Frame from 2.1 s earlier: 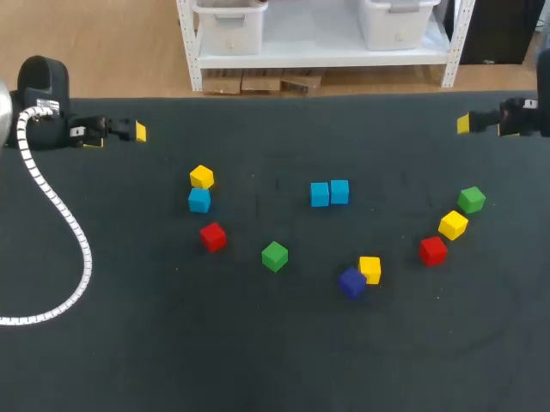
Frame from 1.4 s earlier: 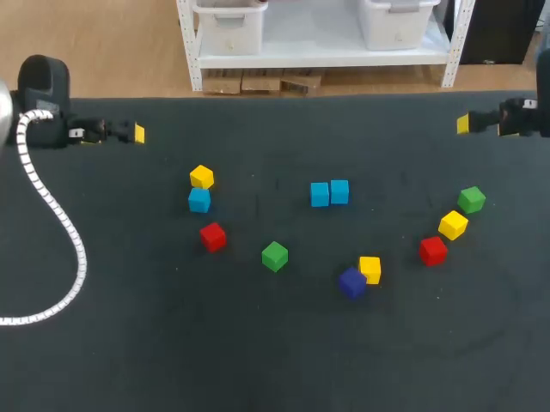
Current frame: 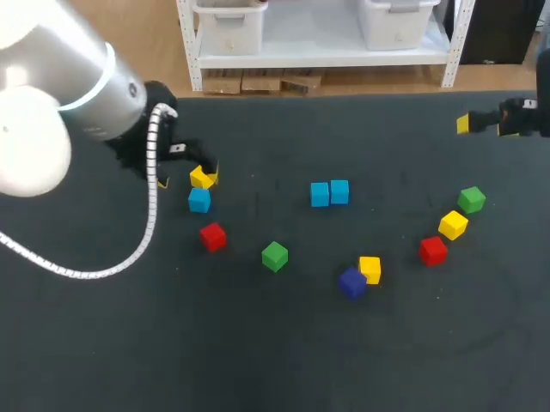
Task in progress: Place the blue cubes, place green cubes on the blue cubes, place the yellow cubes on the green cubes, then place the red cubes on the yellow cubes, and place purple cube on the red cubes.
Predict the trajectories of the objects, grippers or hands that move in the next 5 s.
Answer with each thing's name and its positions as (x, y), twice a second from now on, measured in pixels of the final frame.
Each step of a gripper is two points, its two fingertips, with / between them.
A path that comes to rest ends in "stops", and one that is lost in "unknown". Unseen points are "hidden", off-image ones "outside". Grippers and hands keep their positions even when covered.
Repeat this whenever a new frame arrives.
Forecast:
light blue cube: (199, 200) (199, 200) (199, 200) (199, 200) (199, 200) (199, 200) (199, 200) (199, 200) (199, 201) (215, 193) (233, 184)
robot's left gripper: (166, 183)/(212, 179) (175, 179)/(221, 187) (169, 177)/(212, 187) (175, 167)/(208, 197) (177, 171)/(185, 209) (203, 184)/(193, 225) (200, 180)/(186, 219) (202, 180)/(187, 217) (202, 187)/(193, 208) (204, 192)/(199, 204) (229, 176)/(227, 188)

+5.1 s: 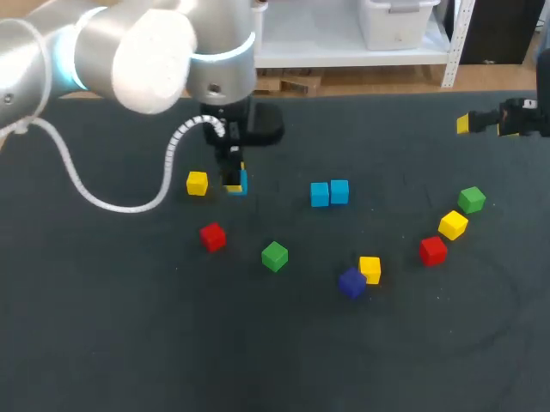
light blue cube: (237, 182) (278, 192) (295, 191) (297, 193) stops
robot's left gripper: (237, 176)/(235, 188) (281, 184)/(279, 196) (295, 184)/(294, 196) (298, 186)/(297, 198) (297, 191)/(296, 203) (299, 190)/(299, 202) (298, 190)/(298, 202) (298, 189)/(298, 201) (295, 177)/(296, 206) (277, 168)/(279, 202) (238, 164)/(244, 199)

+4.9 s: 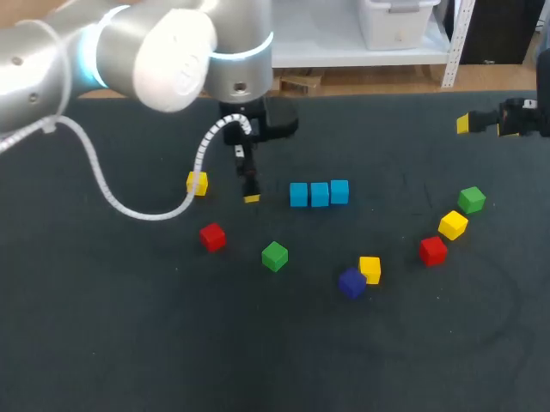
robot's left gripper: (246, 163)/(252, 198) (203, 162)/(212, 199) (158, 158)/(171, 195) (110, 155)/(131, 191) (59, 158)/(88, 191) (48, 161)/(79, 193) stops
robot's right gripper: (462, 129)/(500, 132) (462, 129)/(500, 132) (462, 129)/(500, 132) (462, 129)/(500, 132) (462, 129)/(500, 132) (462, 129)/(500, 132) (462, 129)/(500, 132) (462, 129)/(500, 132) (462, 129)/(500, 132) (451, 134)/(490, 132) (438, 145)/(479, 131)

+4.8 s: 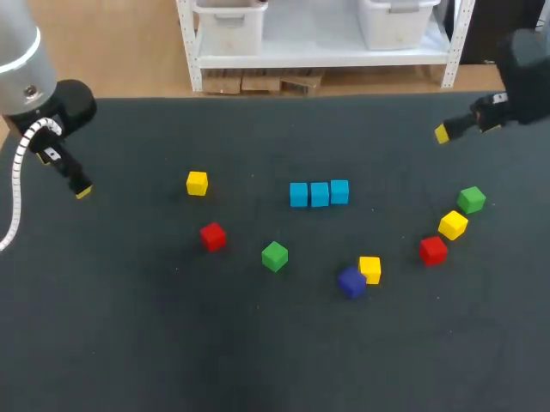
green cube: (471, 200) (471, 200) (471, 200) (471, 200) (471, 200) (472, 200) (473, 196) (466, 183) (446, 191) (420, 215) (418, 215)
robot's right gripper: (441, 139)/(481, 128) (448, 148)/(494, 137) (448, 166)/(496, 156) (458, 182)/(504, 172) (460, 195)/(502, 186) (460, 203)/(495, 194) (470, 201)/(485, 197) (462, 183)/(474, 176) (460, 176)/(472, 168) (459, 175)/(472, 167) (449, 182)/(481, 160)

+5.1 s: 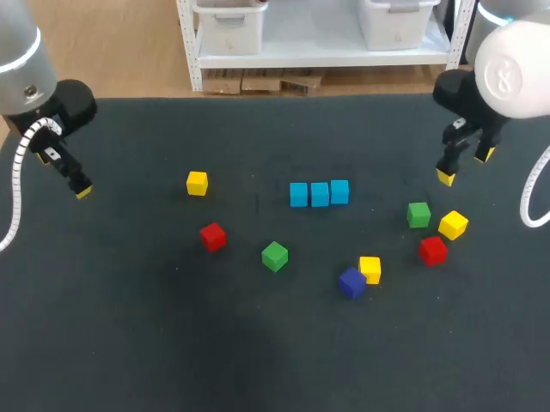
green cube: (418, 215) (418, 215) (418, 215) (418, 215) (418, 215) (418, 212) (414, 190) (394, 176) (373, 162) (347, 162) (339, 167)
robot's right gripper: (449, 182)/(481, 160) (437, 188)/(454, 159) (428, 204)/(428, 171) (433, 226)/(420, 192) (426, 229)/(415, 198) (421, 217)/(417, 206) (417, 195)/(415, 183) (395, 178)/(393, 166) (375, 168)/(373, 155) (350, 168)/(347, 156) (341, 173)/(338, 161)

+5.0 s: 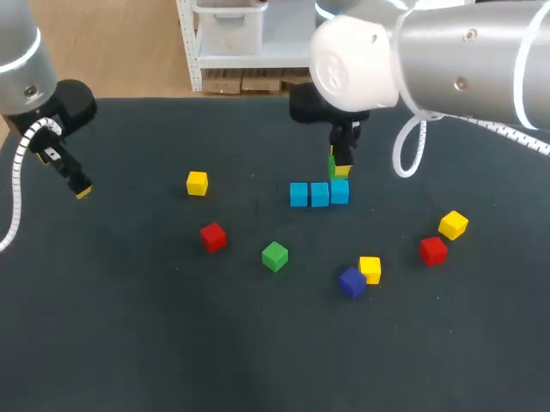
green cube: (339, 167) (335, 170) (334, 174) (333, 176) stops
robot's right gripper: (341, 173)/(338, 161) (337, 175)/(335, 165) (336, 180)/(334, 169) (334, 181)/(333, 171) (334, 181)/(334, 171) (335, 182)/(334, 171) (335, 183)/(334, 172) (335, 184)/(334, 173) (335, 194)/(331, 163) (334, 184)/(333, 174) (334, 185)/(332, 174)

